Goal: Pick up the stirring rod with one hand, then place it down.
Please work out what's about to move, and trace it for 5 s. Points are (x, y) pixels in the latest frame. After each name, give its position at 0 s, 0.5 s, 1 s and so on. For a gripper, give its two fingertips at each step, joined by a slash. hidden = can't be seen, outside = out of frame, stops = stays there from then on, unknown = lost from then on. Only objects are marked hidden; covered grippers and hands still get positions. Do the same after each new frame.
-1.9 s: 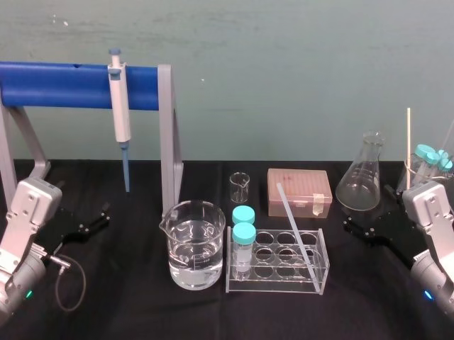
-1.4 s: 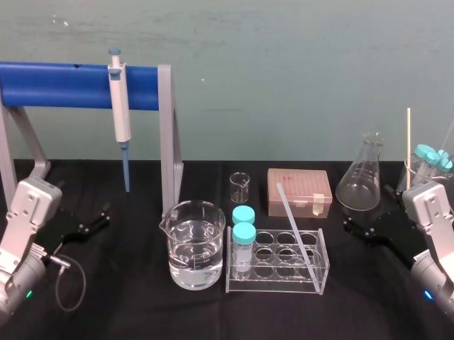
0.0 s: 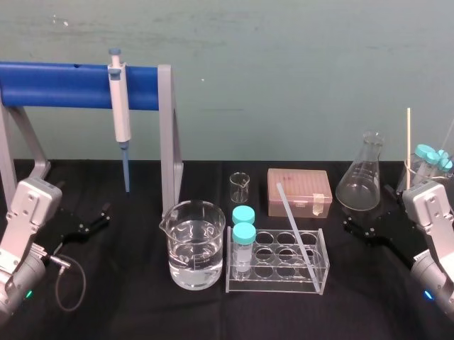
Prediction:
white translucent stirring rod: (299, 237) (299, 237) (299, 237) (299, 237) (299, 237) (299, 237) (299, 237) (299, 237) (301, 231) (313, 202) (331, 159)
robot's right gripper: (343, 208)/(382, 188) (330, 192)/(365, 178) (293, 221)/(320, 201) (275, 235)/(301, 211) (266, 224)/(292, 200) (265, 220)/(290, 196) (267, 217)/(288, 198) (275, 211)/(283, 204) (280, 208)/(283, 206) (294, 193)/(297, 190) (314, 159)/(317, 156)

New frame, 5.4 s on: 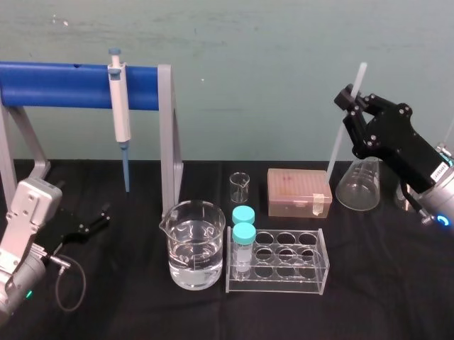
white translucent stirring rod: (345, 124) (340, 127) (336, 131) (335, 133) (334, 134) (331, 136) (329, 138) (326, 150) (323, 168) (320, 186) (315, 202)
robot's right gripper: (339, 92)/(342, 90) (335, 95)/(338, 93) (330, 100)/(333, 98) (328, 105)/(331, 102) (328, 104)/(331, 102) (323, 105)/(326, 102) (321, 108)/(324, 105) (321, 108)/(324, 106) (318, 116)/(321, 113) (311, 157)/(314, 154) (304, 174)/(306, 171)

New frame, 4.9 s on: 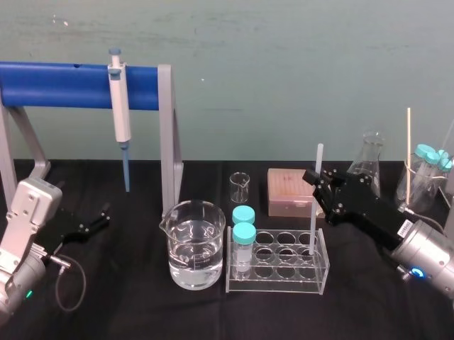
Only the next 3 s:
white translucent stirring rod: (316, 200) (313, 210) (309, 224) (307, 229) (302, 235) stops
robot's right gripper: (305, 170)/(308, 168) (302, 183)/(305, 181) (298, 196)/(301, 194) (296, 201)/(299, 199) (290, 202)/(301, 193) (283, 207)/(307, 187) (345, 171)/(384, 161)

